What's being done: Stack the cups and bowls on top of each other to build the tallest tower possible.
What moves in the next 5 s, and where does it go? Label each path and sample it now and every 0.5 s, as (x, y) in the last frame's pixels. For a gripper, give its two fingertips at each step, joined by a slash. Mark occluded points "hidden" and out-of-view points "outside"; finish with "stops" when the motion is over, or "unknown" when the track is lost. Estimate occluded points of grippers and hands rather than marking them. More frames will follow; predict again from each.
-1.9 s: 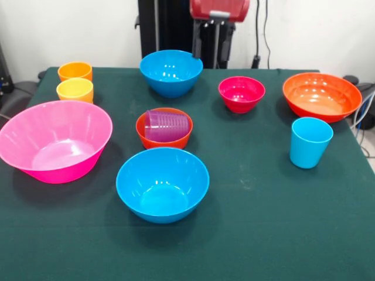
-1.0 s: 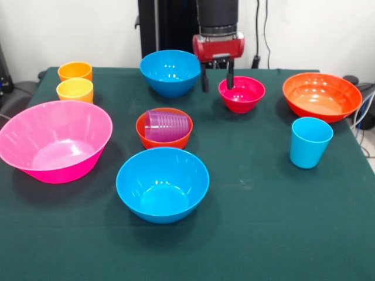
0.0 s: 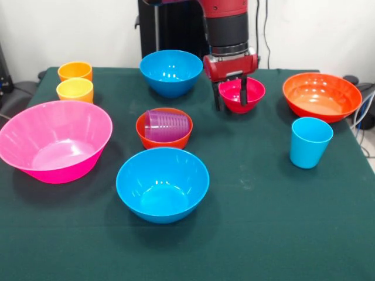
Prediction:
gripper: (243, 105)/(226, 109) (258, 102)/(240, 106) (260, 99)/(242, 103) (240, 98)/(221, 102) (230, 102)/(210, 105) (226, 103)/(205, 107) (220, 104)/(199, 108) (201, 106)/(180, 110) (175, 106)/(152, 109) (152, 112)/(128, 115) (160, 121)/(138, 124)

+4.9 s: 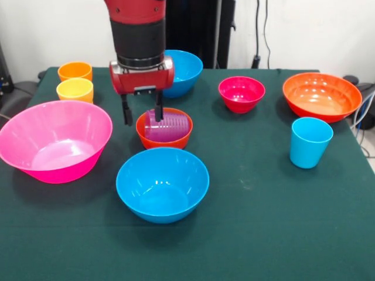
purple ribbed cup: (166, 126) (167, 125) (170, 120) (171, 113) (169, 109) stops
small orange bowl: (164, 130) (166, 129) (169, 124) (170, 118) (168, 115) stops
gripper: (159, 121)/(137, 124) (172, 127)/(152, 130) (188, 128)/(169, 133) (187, 122)/(169, 127) (179, 113)/(161, 117) (165, 98)/(145, 101) (153, 86)/(131, 88) (146, 83)/(126, 85) (139, 77)/(120, 78) (146, 69)/(128, 71) (168, 57)/(150, 62)

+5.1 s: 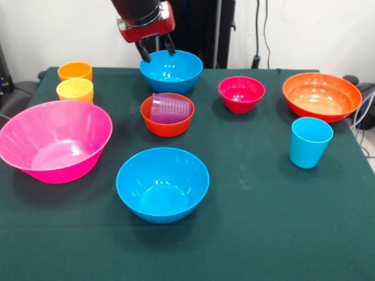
gripper: (172, 55)/(153, 60) (189, 62)/(171, 69) (206, 80)/(189, 88) (203, 90)/(186, 98) (189, 92)/(171, 100) (185, 94)/(166, 101) (187, 96)/(169, 103) (170, 97)/(152, 104) (155, 99)/(137, 105) (157, 101)/(140, 107) (154, 102)/(137, 108)

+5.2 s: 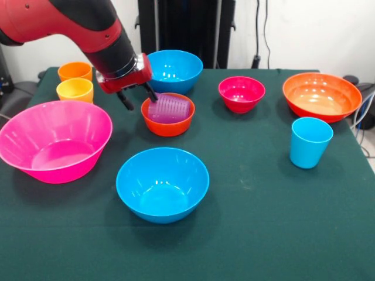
purple ribbed cup: (168, 109) (168, 109) (166, 107) (164, 105) (166, 108) (171, 111) (175, 113) stops
small orange bowl: (168, 115) (168, 115) (167, 114) (167, 113) (167, 116) (171, 120) (175, 123) stops
blue bowl: (171, 73) (171, 73) (171, 73) (171, 72) (169, 69) (160, 68) (164, 70) stops
gripper: (155, 102)/(137, 108) (154, 102)/(137, 107) (155, 97)/(139, 103) (164, 85)/(148, 91) (179, 85)/(164, 92) (218, 102)/(204, 110) (231, 101)/(217, 110) (205, 71)/(190, 81) (132, 14)/(118, 23) outside/(120, 4) (128, 7)/(115, 13)

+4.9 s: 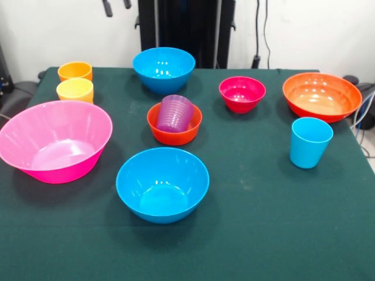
orange cup: (76, 77) (76, 77) (76, 77) (76, 77) (76, 77) (76, 75) (77, 71) (75, 69) (73, 69) (78, 69) (87, 69)
gripper: (129, 7)/(115, 13) (168, 3)/(156, 12) outside/(121, 5) outside/(77, 7) (91, 48)/(80, 54) (90, 67)/(78, 71) (90, 73)/(79, 75) (83, 67)/(71, 68) (99, 69)/(85, 70) (108, 66)/(94, 67) (121, 64)/(106, 66)

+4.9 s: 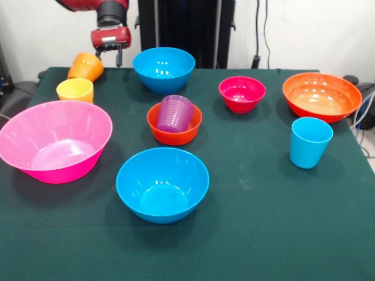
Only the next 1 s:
gripper: (116, 65)/(101, 66) (119, 65)/(104, 67) (94, 55)/(79, 53)

